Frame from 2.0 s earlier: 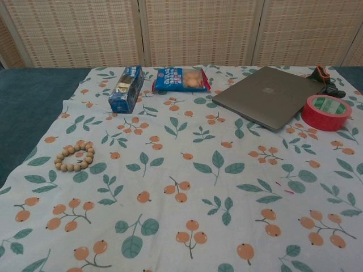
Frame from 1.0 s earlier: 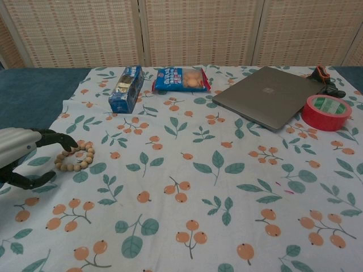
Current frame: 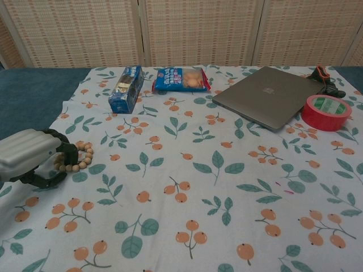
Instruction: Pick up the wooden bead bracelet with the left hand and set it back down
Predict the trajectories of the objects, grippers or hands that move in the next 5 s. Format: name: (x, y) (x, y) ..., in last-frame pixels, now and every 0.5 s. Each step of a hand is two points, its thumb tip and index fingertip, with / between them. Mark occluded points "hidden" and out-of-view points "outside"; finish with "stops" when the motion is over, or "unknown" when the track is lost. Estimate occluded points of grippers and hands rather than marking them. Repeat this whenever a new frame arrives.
wooden bead bracelet: (74, 158) (71, 158) (57, 137) (31, 117) (27, 99) (32, 88) (32, 86) (32, 88) (35, 87) (39, 91) (41, 94)
left robot hand: (66, 173)/(75, 163) (69, 169)/(73, 161) (51, 141)/(56, 137) (30, 114)/(35, 113) (26, 90)/(33, 91) (29, 75)/(36, 77) (33, 70)/(37, 73) (20, 61)/(31, 77) (18, 63)/(33, 76) (24, 63)/(39, 81) (41, 80)/(41, 85)

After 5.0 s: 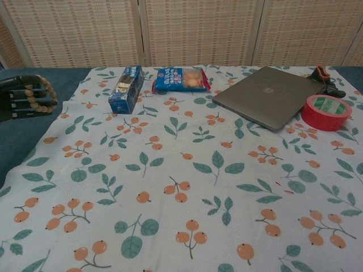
wooden bead bracelet: (41, 94) (41, 93) (44, 94) (46, 95) (47, 96) (48, 95) stops
left robot hand: (41, 80)/(41, 85) (27, 63)/(42, 83) (31, 68)/(44, 84) (38, 76)/(46, 85) (42, 79)/(49, 86) (44, 80)/(51, 86) (39, 78)/(51, 85) (43, 85)/(56, 85) (47, 90)/(62, 85) (50, 81)/(63, 84) (44, 76)/(55, 84)

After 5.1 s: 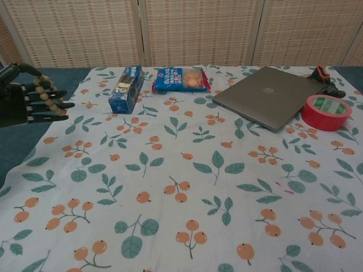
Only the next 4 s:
wooden bead bracelet: (50, 96) (52, 96) (57, 99) (53, 102) (54, 102) (48, 115) (61, 136) (74, 152) (76, 155)
left robot hand: (42, 76)/(53, 84) (43, 78)/(53, 84) (50, 82)/(61, 87) (50, 93)/(66, 89) (60, 95)/(69, 94) (55, 126)/(65, 128) (60, 152)/(72, 151) (59, 167)/(79, 142) (43, 137)/(64, 99)

